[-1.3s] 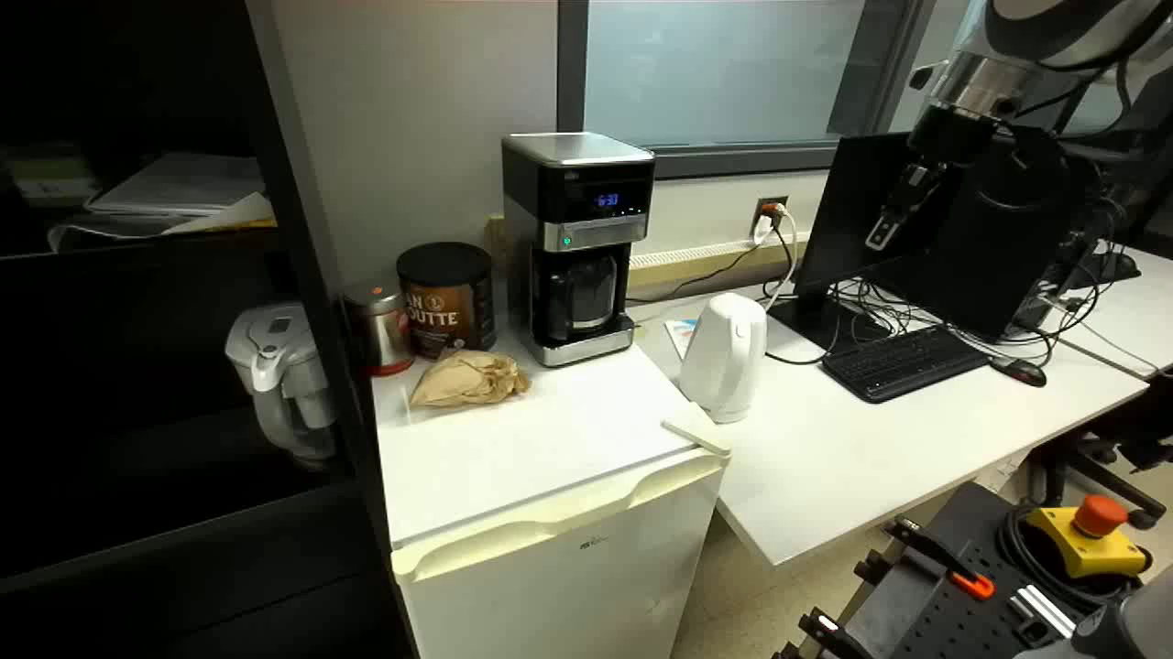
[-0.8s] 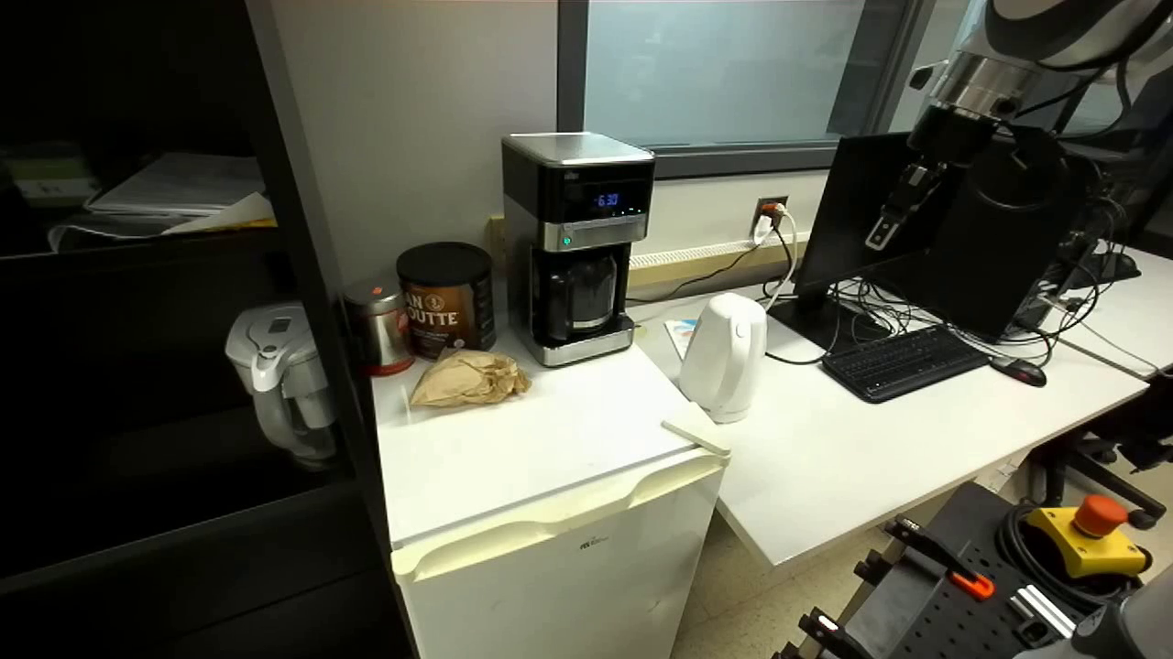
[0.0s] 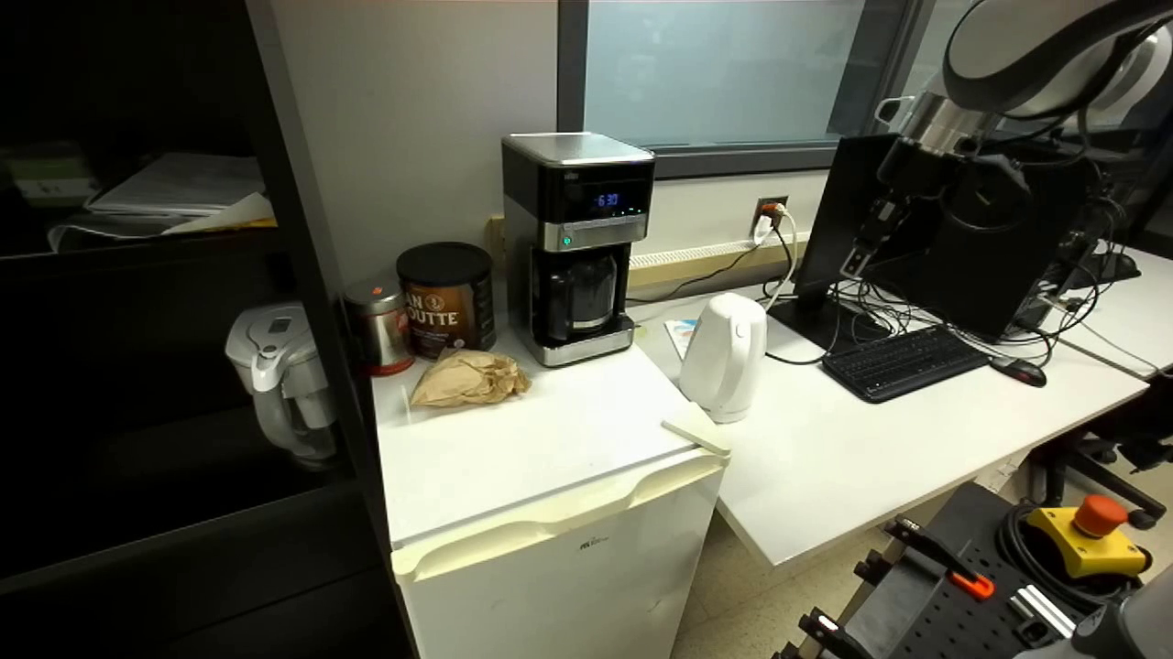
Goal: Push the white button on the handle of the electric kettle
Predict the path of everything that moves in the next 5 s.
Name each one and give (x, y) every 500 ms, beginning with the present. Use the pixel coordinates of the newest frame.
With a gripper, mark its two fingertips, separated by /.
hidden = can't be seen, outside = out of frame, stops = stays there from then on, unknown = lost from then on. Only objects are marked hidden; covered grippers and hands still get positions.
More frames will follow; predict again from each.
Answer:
gripper: (864, 257)/(849, 274) (829, 287)/(818, 304) (805, 316)/(803, 319) (784, 328)/(784, 329) (765, 326)/(765, 327) (754, 322)/(753, 324) (746, 322)/(745, 323) (744, 322)/(743, 323) (746, 323)/(745, 324) (747, 322)/(746, 323) (755, 307)/(754, 308)

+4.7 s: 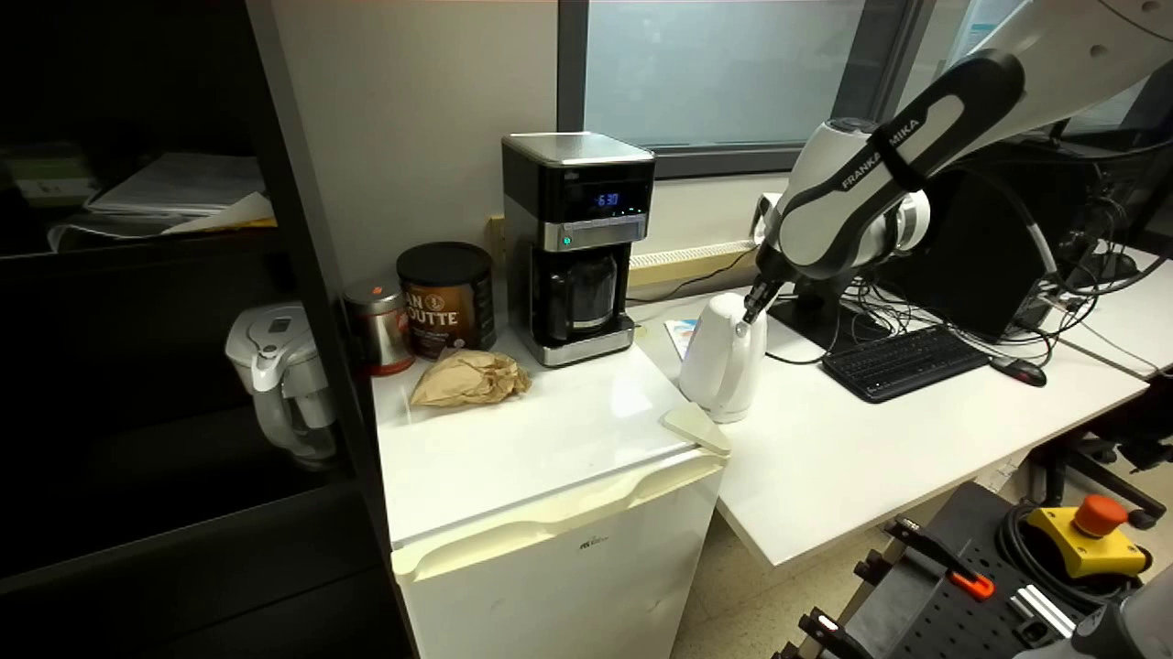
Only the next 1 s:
gripper: (749, 319)/(748, 320) (765, 298)/(764, 299) (797, 296)/(796, 296)

